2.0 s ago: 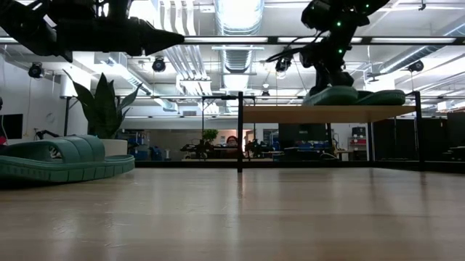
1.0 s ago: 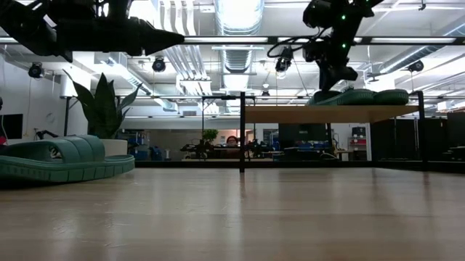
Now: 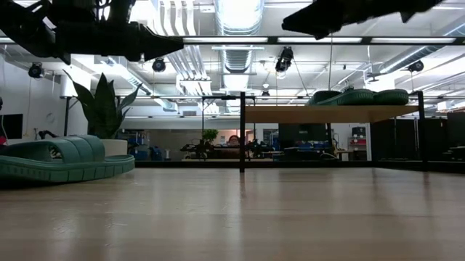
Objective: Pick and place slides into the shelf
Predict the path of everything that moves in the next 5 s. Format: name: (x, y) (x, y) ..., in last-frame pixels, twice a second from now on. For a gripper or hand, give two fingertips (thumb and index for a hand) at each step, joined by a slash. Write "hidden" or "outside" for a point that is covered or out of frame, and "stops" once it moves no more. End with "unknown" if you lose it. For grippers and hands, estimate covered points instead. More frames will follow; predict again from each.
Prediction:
green slide sandal: (57, 161) (57, 161) (57, 161) (57, 160) (59, 154) (61, 147) (89, 118) (136, 73) (167, 45) (166, 42) (169, 39)
robot's left gripper: (181, 43)/(182, 46) (185, 57)/(184, 53) (152, 101)/(143, 91) (93, 140)/(78, 122) (67, 157)/(51, 138) (59, 142)/(58, 141) (100, 95)/(100, 95) (140, 31)/(140, 31) (166, 27)/(166, 27) (163, 20)/(163, 20) (160, 19)/(160, 19)
robot's right gripper: (284, 22)/(283, 25) (285, 35)/(283, 35) (283, 36)/(281, 35) (283, 37)/(281, 36) (283, 37)/(281, 36) (283, 36)/(281, 35) (284, 31)/(281, 31) (297, 5)/outside (255, 33)/(248, 12) (207, 51)/(200, 30) (204, 38)/(196, 16)

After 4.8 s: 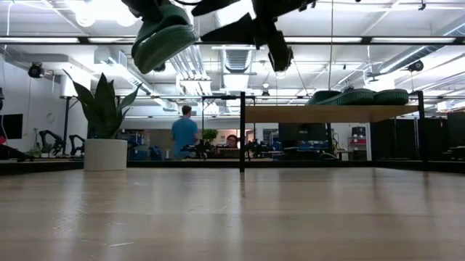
green slide sandal: (164, 40) (176, 38) (186, 37) (193, 38) (200, 38) (229, 20) (266, 25) (271, 44) (268, 64) (269, 73) (271, 75)
robot's left gripper: (160, 21)/(160, 21) (166, 20)/(166, 20) (183, 14)/(183, 14) (189, 11)/(188, 11) (196, 22)/(177, 8) outside outside outside outside outside outside
robot's right gripper: (203, 36)/(196, 15) (202, 35)/(194, 13) (202, 36)/(195, 15) (202, 33)/(201, 30) (209, 42)/(208, 38) (233, 13)/(233, 10) outside (283, 32)/(282, 30) (276, 51)/(276, 49) (279, 59)/(279, 57) (281, 61)/(278, 60)

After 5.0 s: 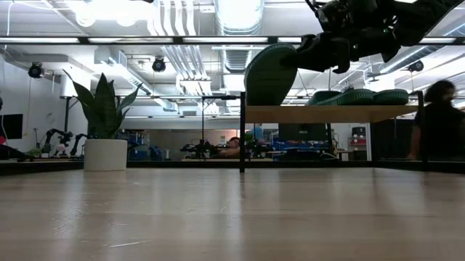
green slide sandal: (271, 75) (272, 78) (272, 91) (252, 117) (191, 152) (198, 159) stops
robot's left gripper: outside outside outside outside outside outside (189, 15)/(179, 1) (188, 102)/(192, 98) (179, 118)/(185, 106) (182, 143)/(188, 127) (192, 143)/(198, 123)
robot's right gripper: (281, 61)/(278, 60) (281, 58)/(278, 61) (281, 50)/(277, 59) (278, 34)/(274, 44) (278, 35)/(274, 44) (279, 36)/(275, 45) (280, 41)/(276, 50) (283, 49)/(278, 57) stops

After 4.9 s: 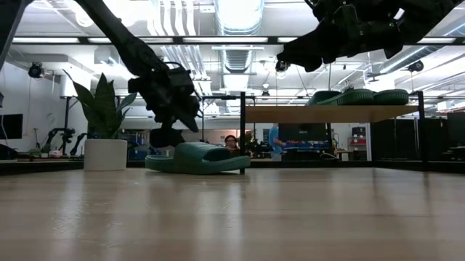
green slide sandal: (198, 159) (198, 159) (198, 159) (200, 156) (195, 127) (189, 98) (189, 87) (189, 79) (194, 70) (207, 48) (237, 48)
robot's left gripper: (186, 149)/(193, 132) (193, 145)/(199, 126) (193, 148)/(200, 134) (199, 153)/(201, 149) (191, 117)/(191, 117) (186, 70)/(186, 70) (186, 67)/(186, 66) (186, 63)/(186, 63) (194, 53)/(194, 51) (197, 25)/(192, 13) outside
robot's right gripper: (284, 47)/(278, 55) (284, 48)/(278, 56) (284, 48)/(278, 56) (284, 48)/(278, 56) (290, 14)/(278, 18) (265, 39)/(260, 16) (227, 76)/(223, 52) (221, 76)/(218, 59) (224, 71)/(223, 69) (229, 53)/(229, 51) (260, 32)/(260, 30)

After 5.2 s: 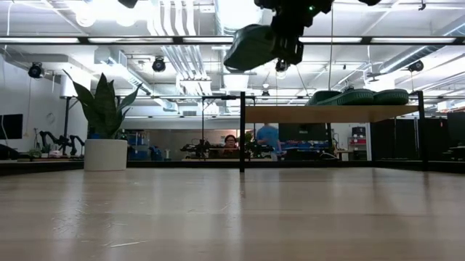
green slide sandal: (251, 48) (265, 67) (272, 79) (271, 83) (269, 87) (270, 87) (270, 88) (270, 91) stops
hand on the left: outside outside outside outside outside outside outside (149, 132)/(151, 134) (143, 125)/(146, 128) (127, 120)/(131, 123) outside
hand on the right: outside outside outside outside outside outside outside (175, 158)/(177, 161) (165, 155)/(168, 158) (161, 158)/(163, 161) (152, 160)/(155, 163)
robot's left gripper: outside outside outside (176, 3)/outside (176, 3)/outside (176, 5)/outside (176, 5)/outside (176, 5)/outside (176, 6)/outside (169, 12)/(165, 1) (167, 15)/(163, 4)
robot's right gripper: (269, 35)/(269, 33) (281, 53)/(281, 51) (284, 68)/(285, 67) (283, 80)/(284, 78) (278, 79)/(279, 77) (280, 80)/(283, 74) (269, 78)/(273, 70) (264, 73)/(272, 59) (263, 70)/(272, 56) (255, 31)/(254, 29) (276, 68)/(274, 59)

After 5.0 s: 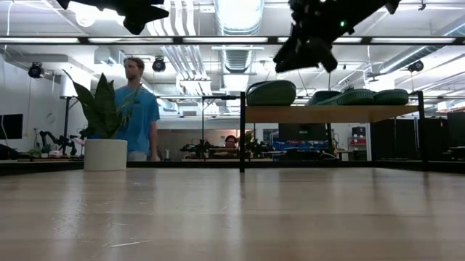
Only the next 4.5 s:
hand on the right: (152, 160)/(155, 163) (150, 154)/(153, 159) outside (20, 155)/(26, 162) outside outside outside outside outside outside
robot's left gripper: (167, 15)/(163, 4) (169, 18)/(165, 7) (171, 21)/(167, 11) (170, 24)/(167, 14) (170, 25)/(166, 15) (170, 23)/(166, 12) (173, 13)/(169, 3) stops
robot's right gripper: (276, 68)/(274, 59) (280, 84)/(279, 73) (281, 86)/(280, 78) (275, 77)/(275, 77) (271, 70)/(271, 70) (278, 68)/(278, 68) (279, 68)/(279, 68) (280, 70)/(281, 70) (277, 71)/(279, 69) (276, 76)/(282, 73)

